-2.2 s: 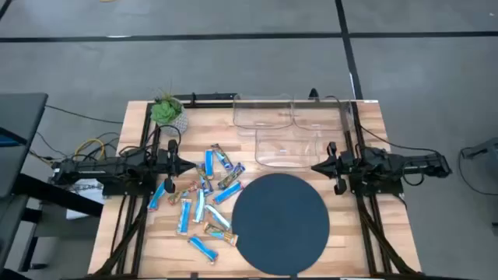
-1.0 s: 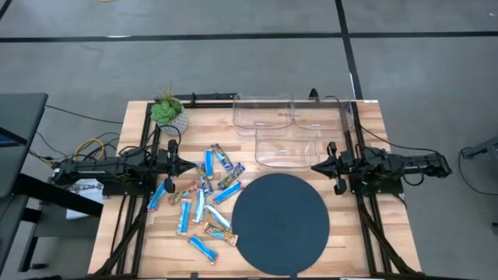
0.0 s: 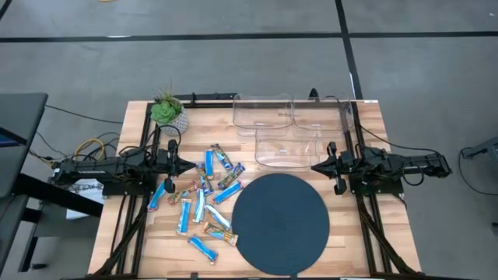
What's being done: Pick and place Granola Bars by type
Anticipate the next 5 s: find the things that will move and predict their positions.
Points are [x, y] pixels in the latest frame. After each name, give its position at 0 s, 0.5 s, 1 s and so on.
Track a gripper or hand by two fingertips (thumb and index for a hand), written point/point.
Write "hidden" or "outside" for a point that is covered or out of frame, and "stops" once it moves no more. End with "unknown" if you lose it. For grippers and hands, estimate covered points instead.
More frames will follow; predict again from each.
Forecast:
hand on the left: outside outside outside [494, 233]/[462, 218] [433, 194]/[402, 194] [357, 145]/[327, 163] [360, 131]/[335, 154] [383, 106]/[345, 145] [429, 153]/[413, 178] [455, 220]/[447, 232] outside
hand on the right: outside outside outside outside outside [486, 170]/[484, 163] [483, 159]/[481, 153] [478, 155]/[473, 151] [481, 167]/[479, 161] [486, 184]/[486, 178] [484, 170]/[482, 165]
robot's left gripper: [196, 166]/[196, 166] [195, 175]/[195, 175] [194, 177]/[194, 178] [199, 170]/[197, 178] [206, 170]/[205, 177] [210, 162]/[208, 167] [211, 155]/[214, 160] [206, 160]/[211, 162] [207, 160]/[215, 162] [205, 160]/[215, 162] [200, 162]/[210, 164]

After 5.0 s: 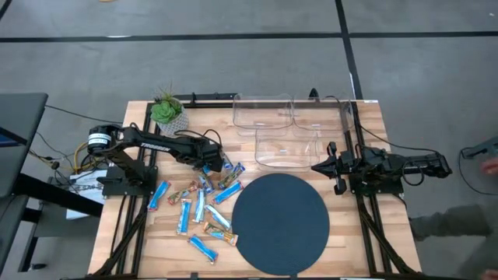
light blue and orange granola bar: [208, 163] [209, 162] [230, 151] [251, 141] [269, 138] [276, 144] [274, 148] [272, 150] stops
robot's left gripper: [200, 162]/[210, 164] [209, 162]/[212, 163] [234, 163]/[236, 164] [257, 145]/[258, 147] [269, 140]/[270, 143] [276, 144]/[276, 147] [273, 141]/[274, 149] [266, 148]/[269, 156] [237, 154]/[235, 161] [229, 151]/[226, 157] [233, 155]/[228, 160]

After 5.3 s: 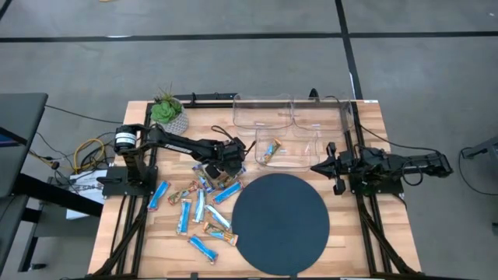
dark blue granola bar: hidden hidden hidden [242, 135] [259, 116] [278, 110] hidden hidden hidden hidden [272, 122]
robot's left gripper: [234, 157]/[230, 162] [234, 158]/[231, 162] [236, 153]/[236, 155] [247, 131]/[248, 133] [261, 111]/[261, 113] [288, 100]/[288, 102] [298, 115]/[297, 117] [278, 97]/[278, 99] [263, 103]/[264, 105] [266, 104]/[268, 111] [242, 139]/[244, 146]

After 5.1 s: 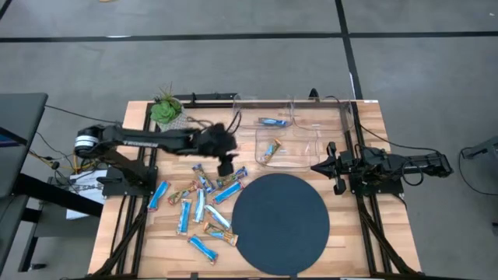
dark blue granola bar: [232, 177] [232, 177] [232, 177] [232, 178] [234, 180] [251, 166] [257, 147] [249, 120] [243, 97] [254, 102] [255, 111]
robot's left gripper: [237, 148]/[239, 155] [227, 170]/[229, 176] [226, 176]/[228, 183] [227, 179]/[228, 185] [228, 181]/[229, 183] [245, 169]/[246, 171] [255, 154]/[256, 156] [247, 119]/[248, 120] [237, 101]/[238, 103] [247, 103]/[247, 105] [248, 110]/[248, 112]

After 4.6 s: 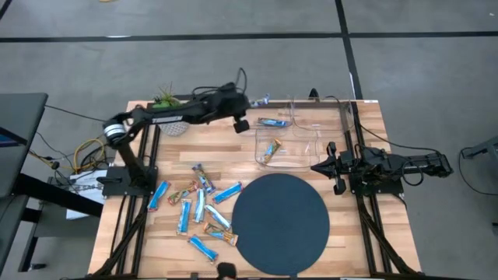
dark blue granola bar: [256, 103] [254, 113] [250, 118] stops
dark blue granola bar: [204, 179] [204, 179] [204, 179] [204, 179] [204, 179] hidden hidden [204, 179] [204, 179] hidden [217, 179]
robot's left gripper: [249, 105]/[249, 107] [247, 110]/[248, 113] [250, 107]/[252, 115] [259, 115]/[260, 122] [237, 146]/[238, 153] [226, 171]/[226, 178] [212, 183]/[212, 191] [204, 183]/[202, 190] [207, 176]/[204, 183] [207, 178]/[204, 185] [213, 181]/[211, 184]

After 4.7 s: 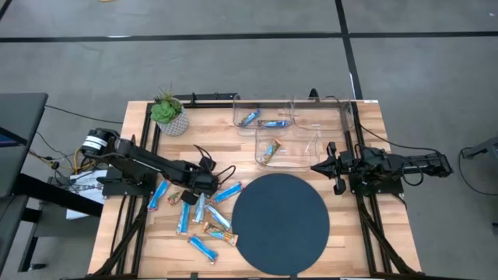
dark blue granola bar: hidden [217, 179] [231, 150] [246, 121] [250, 124] [253, 127] [257, 129] stops
robot's left gripper: [209, 179]/[205, 185] [221, 180]/[220, 181] [242, 155]/[242, 156] [244, 120]/[244, 121] [254, 112]/[254, 113] [251, 107]/[253, 113] [251, 135]/[252, 143] [221, 178]/[222, 187] [195, 194]/[198, 199] [182, 207]/[185, 211] [179, 211]/[185, 216]

